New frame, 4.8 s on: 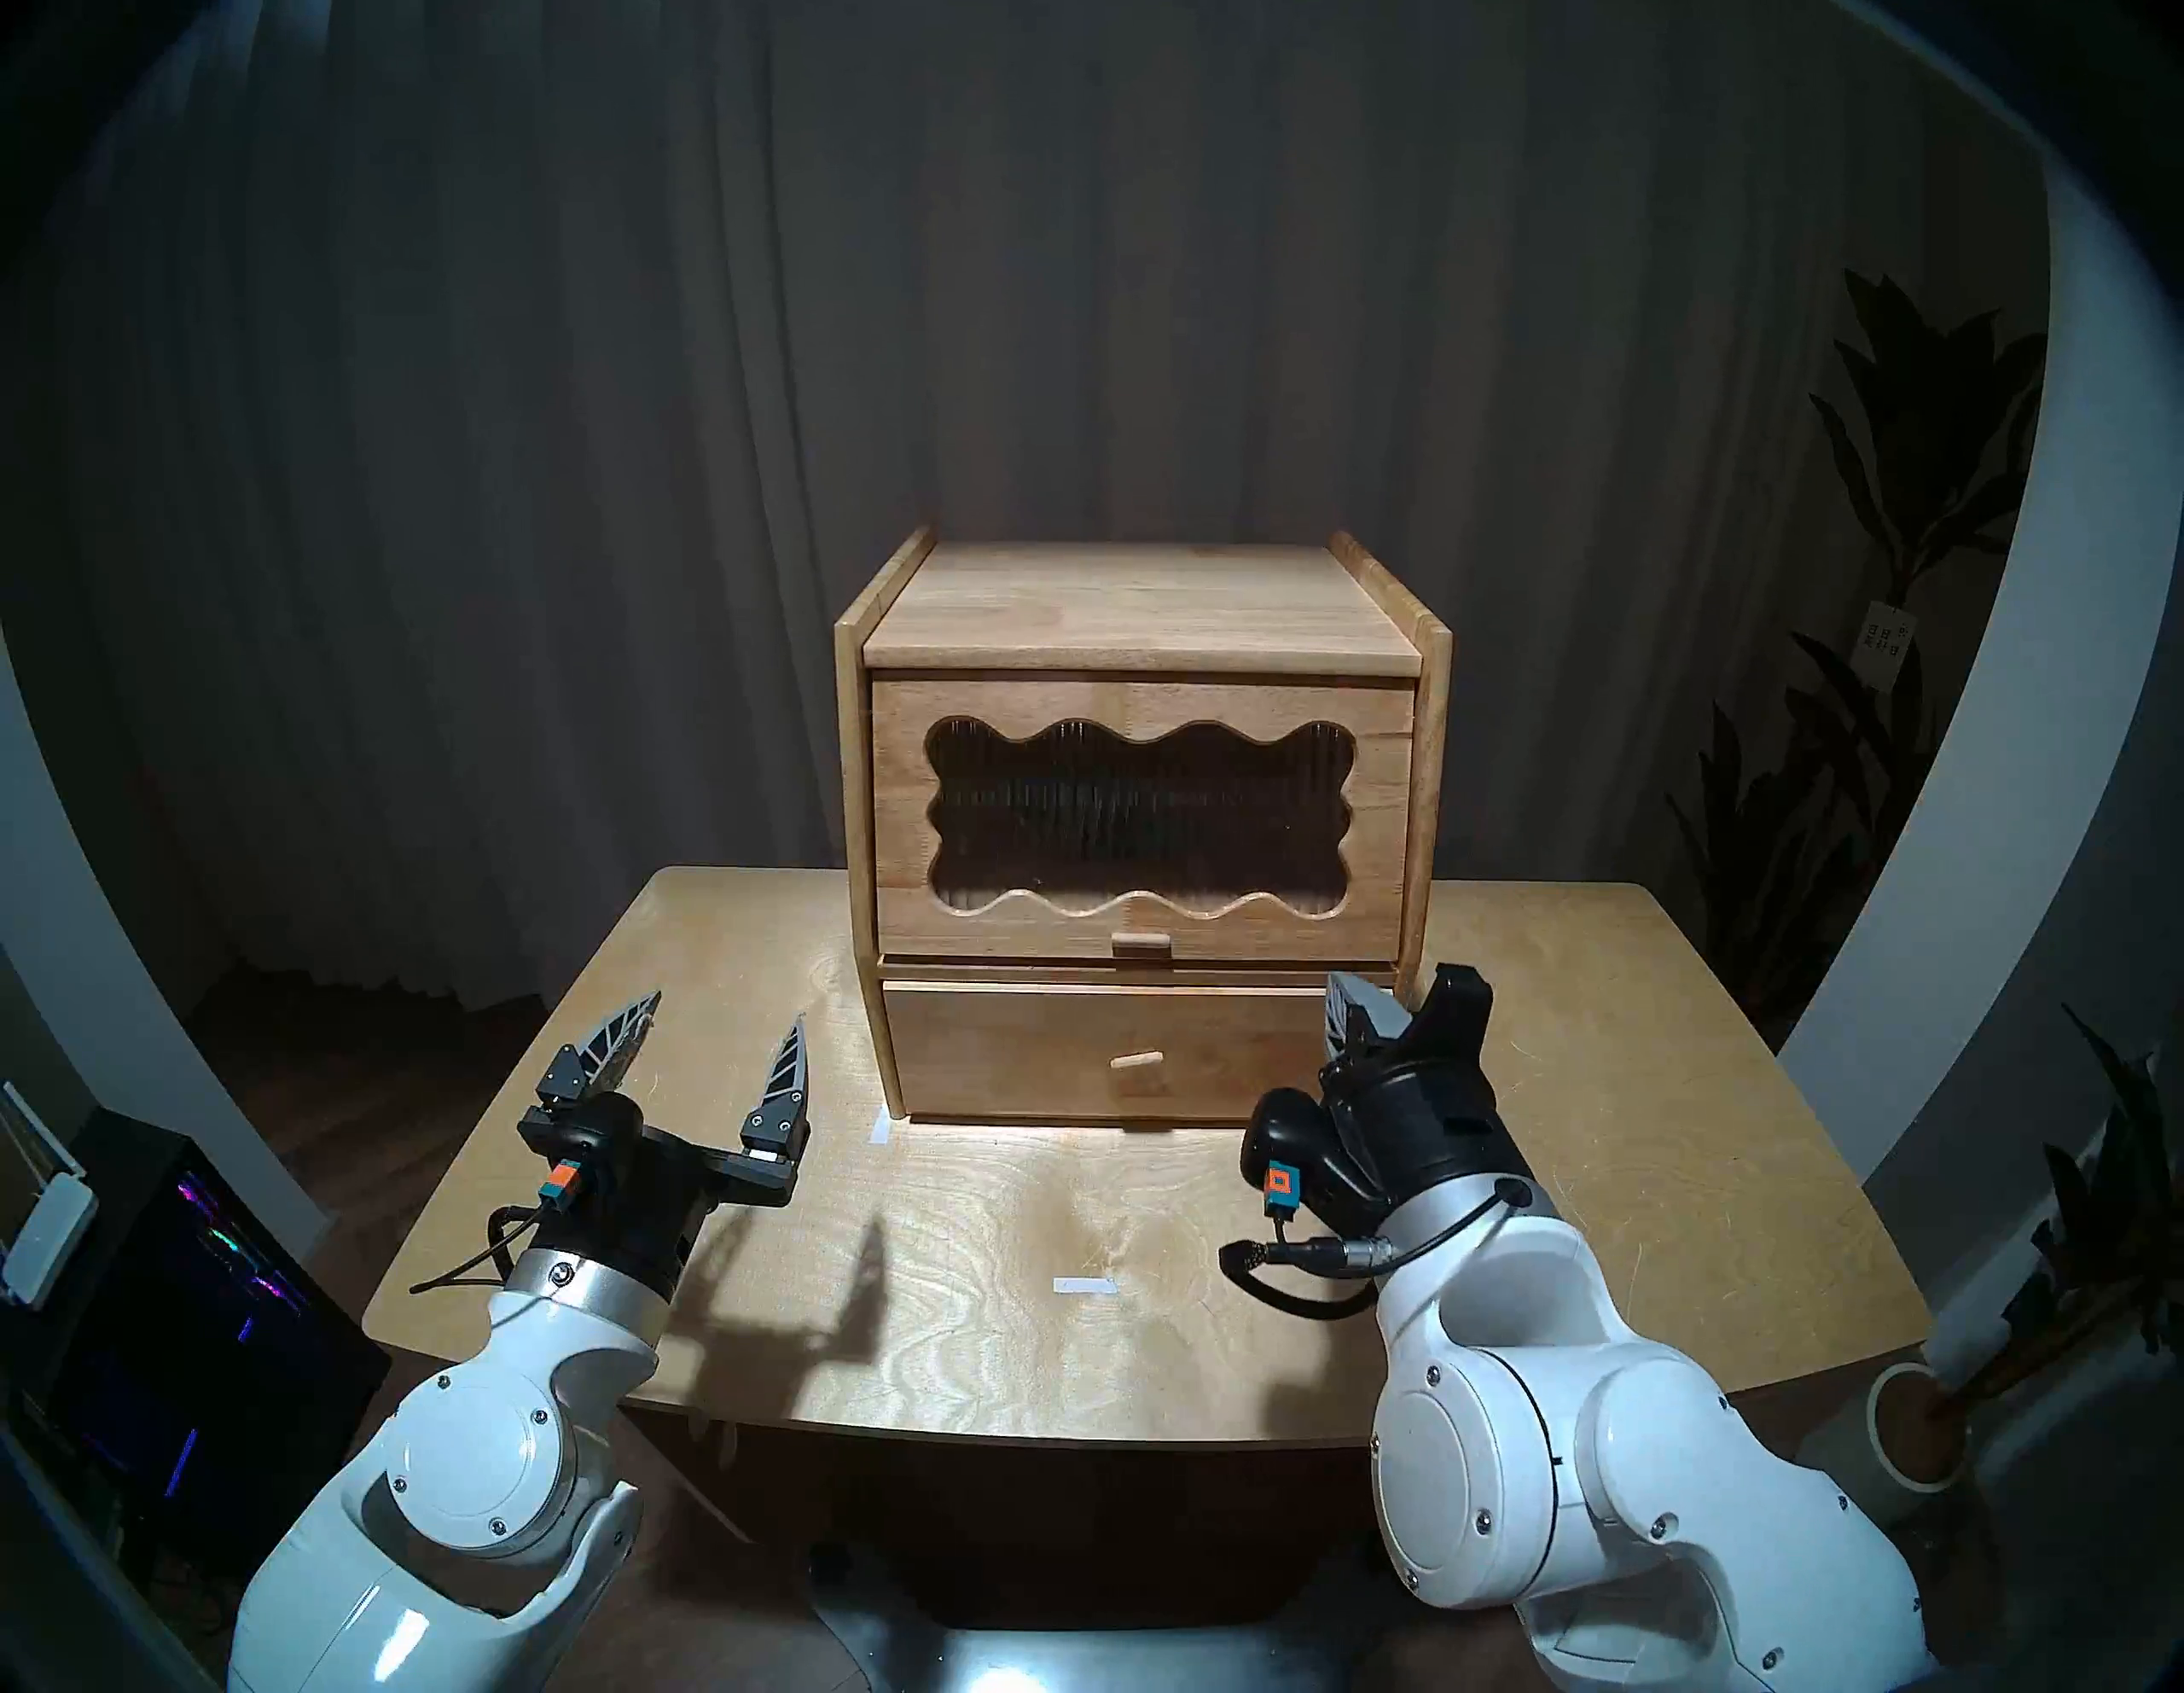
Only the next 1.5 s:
robot's right gripper: [1339, 971]/[1336, 979] [1361, 982]/[1284, 1087] [1485, 925]/[1382, 1005] [1570, 865]/[1451, 917]

